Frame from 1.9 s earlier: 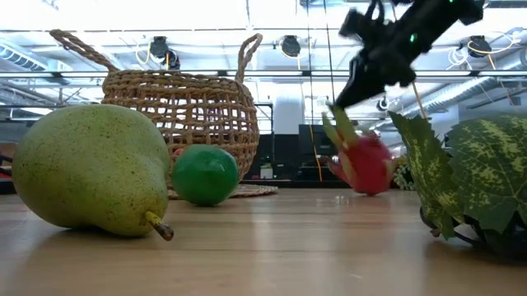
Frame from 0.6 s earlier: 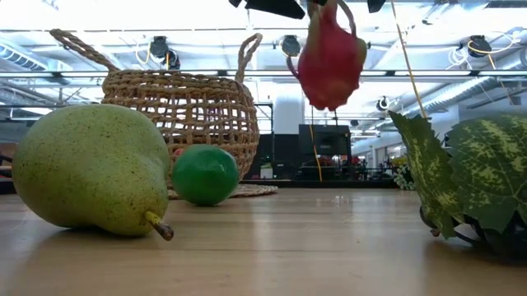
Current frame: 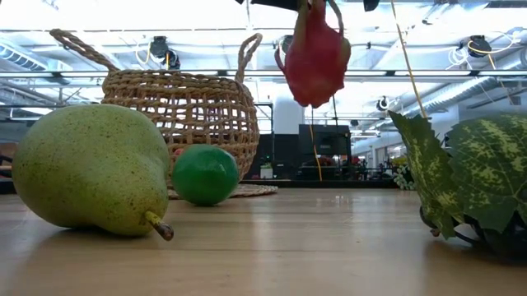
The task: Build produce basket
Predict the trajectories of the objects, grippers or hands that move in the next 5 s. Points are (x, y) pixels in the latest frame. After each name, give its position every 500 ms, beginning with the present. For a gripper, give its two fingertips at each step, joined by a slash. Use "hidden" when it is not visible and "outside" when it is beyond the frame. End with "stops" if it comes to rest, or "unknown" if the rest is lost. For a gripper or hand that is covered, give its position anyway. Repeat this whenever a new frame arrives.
pink dragon fruit: (315, 56) (314, 52) (313, 55) (291, 34) (240, 8) (204, 2) (185, 2) (182, 5) (186, 7) (189, 9) (184, 7)
robot's left gripper: (310, 7)/outside (316, 5)/(321, 3) (320, 3)/(321, 2) outside outside outside outside outside outside outside outside

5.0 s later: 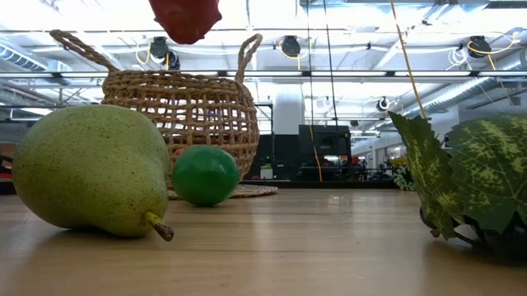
pink dragon fruit: (184, 7) (187, 5) (194, 1) (198, 0) (198, 1) (195, 7) (184, 35) (172, 64) (166, 89) (165, 100) (168, 125)
robot's left gripper: outside outside outside outside outside outside outside (177, 39)/(178, 39) (176, 59)/(178, 60) (181, 79)/(182, 80) (180, 79)/(184, 83)

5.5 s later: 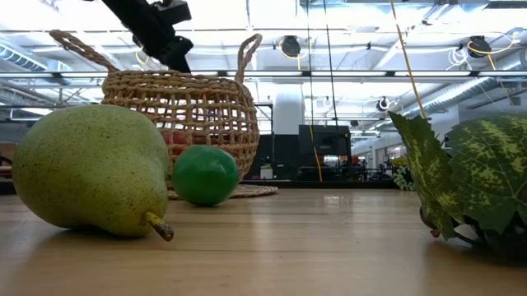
green pear: (92, 170) (92, 170) (92, 170) (92, 170) (92, 170) (92, 170) (92, 170) (92, 170) (92, 170) (85, 171) (80, 131)
robot's left gripper: (184, 70)/(191, 74) (191, 48)/(197, 50) (198, 23)/(203, 22) outside outside outside (157, 55)/(126, 51) (155, 71)/(126, 67) (146, 80)/(116, 76) stops
robot's right gripper: outside outside outside outside outside/(319, 5) outside/(244, 36) (165, 75)/(208, 114) (134, 174)/(188, 187) (121, 208)/(178, 211) (166, 223)/(188, 219) (179, 209)/(182, 209)

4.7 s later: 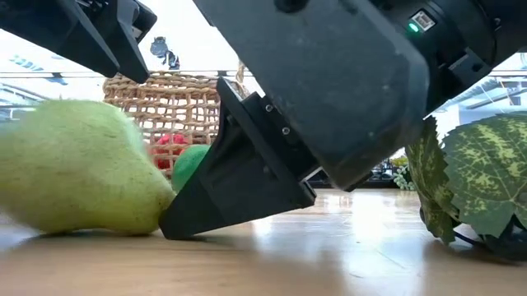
green pear: (78, 171) (82, 96) (206, 0) hidden hidden hidden hidden hidden hidden hidden hidden
robot's left gripper: (145, 81)/(116, 77) (149, 65)/(122, 58) outside outside outside stops
robot's right gripper: (176, 222)/(182, 221) (189, 141)/(190, 141) (266, 7)/(266, 8) outside outside outside outside outside stops

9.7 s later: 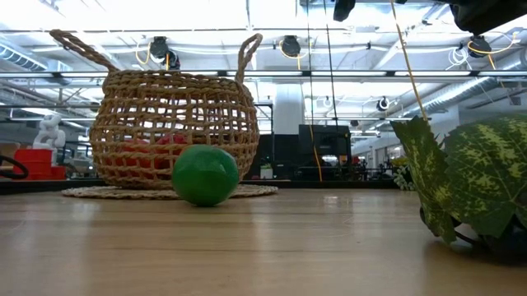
green pear: hidden hidden hidden hidden (189, 51) (199, 97) (215, 146) (221, 149) stops
robot's left gripper: outside outside outside (196, 5)/outside (181, 78)/(188, 82) (176, 96)/(183, 101) (175, 95)/(186, 101) (180, 60)/(190, 59) outside outside outside

